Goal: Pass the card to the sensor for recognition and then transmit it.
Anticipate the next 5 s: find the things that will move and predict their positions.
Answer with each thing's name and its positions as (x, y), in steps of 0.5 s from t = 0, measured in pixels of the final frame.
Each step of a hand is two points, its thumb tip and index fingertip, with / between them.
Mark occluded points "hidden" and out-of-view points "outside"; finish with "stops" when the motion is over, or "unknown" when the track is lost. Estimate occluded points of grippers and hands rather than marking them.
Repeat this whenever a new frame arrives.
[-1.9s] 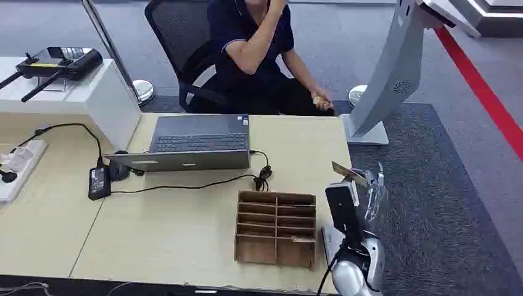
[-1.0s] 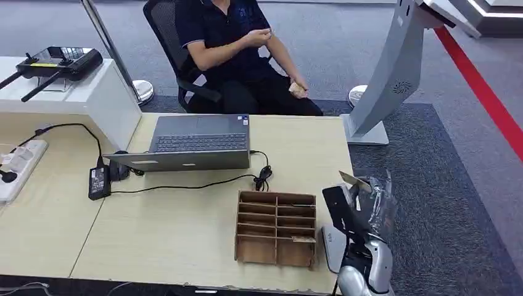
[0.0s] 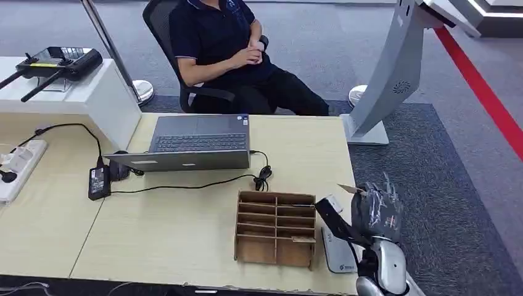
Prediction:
gold card: (353, 191) (351, 195) (355, 202) (356, 209) (357, 216) (358, 222) (355, 207) (331, 191) (309, 178) (299, 171) (320, 92)
stack of gold cards: (258, 48) hidden hidden hidden hidden hidden hidden (279, 70) (291, 76) (297, 80) hidden
five-fingered robot hand: (357, 194)/(360, 187) (355, 197)/(356, 191) (360, 204)/(362, 198) (361, 211)/(363, 204) (361, 218)/(364, 211) (362, 225)/(364, 218) (358, 210)/(358, 203) (333, 193)/(331, 186) (315, 182)/(313, 176) (307, 176)/(304, 170) (295, 182)/(320, 148)
human hand on the left: (256, 47)/(261, 54) (249, 43)/(255, 47) (249, 47)/(256, 52) (249, 47)/(256, 52) (249, 47)/(256, 52) (249, 47)/(257, 52) (251, 47)/(261, 52) (272, 89)/(280, 101) (288, 134)/(297, 157) (288, 135)/(297, 166) (305, 74)/(314, 94)
human hand on the right: (258, 44)/(261, 52) (252, 41)/(251, 52) (248, 46)/(249, 56) (248, 46)/(249, 57) (248, 46)/(249, 57) (248, 46)/(249, 57) (256, 46)/(256, 58) (278, 61)/(279, 72) (296, 72)/(297, 81) (303, 76)/(303, 86) (305, 73)/(307, 83)

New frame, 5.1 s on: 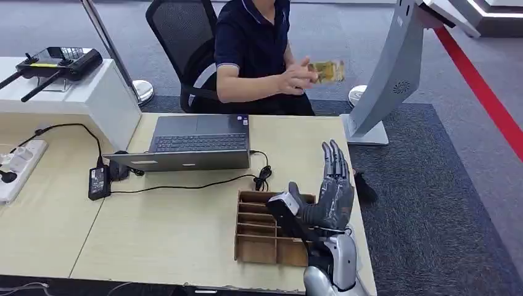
gold card: (326, 72) (283, 56) (264, 53) (258, 51) stops
stack of gold cards: hidden (285, 58) (265, 54) (259, 52) stops
five-fingered robot hand: (292, 184)/(324, 143) (297, 183)/(335, 143) (320, 174)/(350, 131) (329, 171)/(347, 123) (333, 169)/(343, 117) (329, 172)/(331, 118) (322, 176)/(315, 122) (315, 183)/(302, 130) (310, 194)/(291, 144) (309, 206)/(286, 159) (309, 215)/(284, 170)
human hand on the left: (309, 59)/(318, 75) (281, 50)/(288, 52) (260, 46)/(266, 51) (255, 48)/(262, 52) (253, 50)/(261, 54) (254, 53)/(264, 56) (253, 53)/(263, 57) (253, 51)/(262, 54) (252, 47)/(260, 51) (252, 48)/(260, 53) (253, 51)/(261, 56)
human hand on the right: (306, 72)/(307, 82) (290, 55)/(293, 63) (267, 49)/(270, 58) (259, 47)/(263, 57) (255, 46)/(259, 56) (256, 49)/(261, 57) stops

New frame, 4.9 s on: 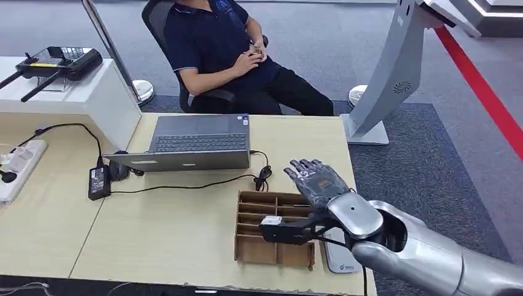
five-fingered robot hand: (310, 214)/(284, 169) (307, 222)/(282, 174) (303, 226)/(282, 177) (301, 222)/(286, 172) (301, 225)/(290, 174) (298, 231)/(292, 179) (298, 231)/(294, 180) (300, 227)/(298, 176) (304, 219)/(304, 169) stops

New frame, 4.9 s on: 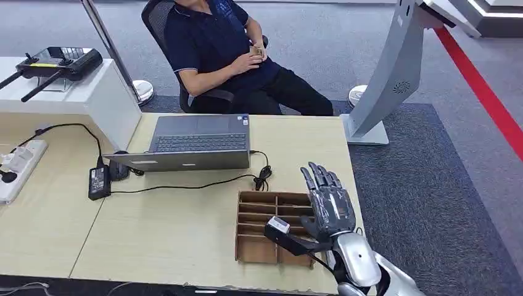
human hand on the left: (253, 53)/(262, 57) (248, 51)/(254, 56) (242, 51)/(248, 55) (235, 51)/(241, 55) stops
human hand on the right: (260, 48)/(264, 57) (253, 49)/(256, 60) (244, 49)/(248, 61) (236, 49)/(240, 63) stops

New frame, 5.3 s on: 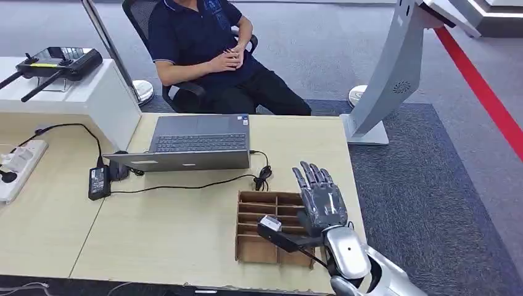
five-fingered robot hand: (299, 213)/(294, 168) (302, 213)/(295, 168) (305, 211)/(297, 166) (307, 210)/(298, 166) (310, 210)/(299, 165) (312, 210)/(300, 164) (321, 213)/(311, 169) (319, 213)/(305, 167) (317, 213)/(303, 167) (311, 214)/(298, 169) (308, 215)/(295, 170)

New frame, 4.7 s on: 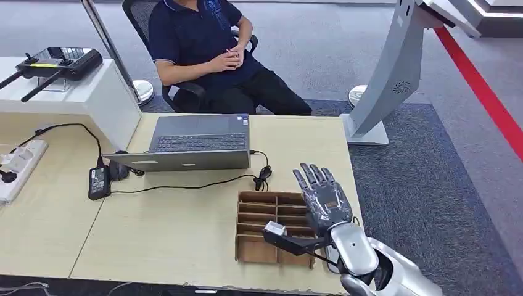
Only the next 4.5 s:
gold card: hidden hidden hidden (243, 59) (245, 71) (250, 91) (275, 117) stops
gold card: (299, 207) (299, 207) (299, 207) (299, 207) (299, 207) (299, 207) (299, 207) (302, 203) (303, 201) (304, 181)
stack of gold cards: hidden hidden hidden (243, 60) (245, 71) (250, 91) (275, 118) stops
five-fingered robot hand: (309, 215)/(295, 170) (307, 215)/(294, 170) (304, 215)/(292, 170) (301, 216)/(289, 171) (301, 215)/(289, 171) (304, 214)/(290, 172) (305, 213)/(290, 172) (305, 207)/(298, 189) (305, 205)/(298, 192) (308, 185)/(303, 172)
human hand on the left: (232, 52)/(239, 55) (232, 52)/(239, 55) (234, 55)/(241, 59) (235, 58)/(242, 62) (231, 75)/(237, 80) (222, 102)/(227, 107) (216, 105)/(220, 110) stops
human hand on the right: (233, 49)/(237, 65) (233, 49)/(237, 65) (237, 51)/(240, 66) (241, 54)/(242, 67) (245, 65)/(244, 79) (248, 83)/(246, 97) (267, 113)/(282, 123) stops

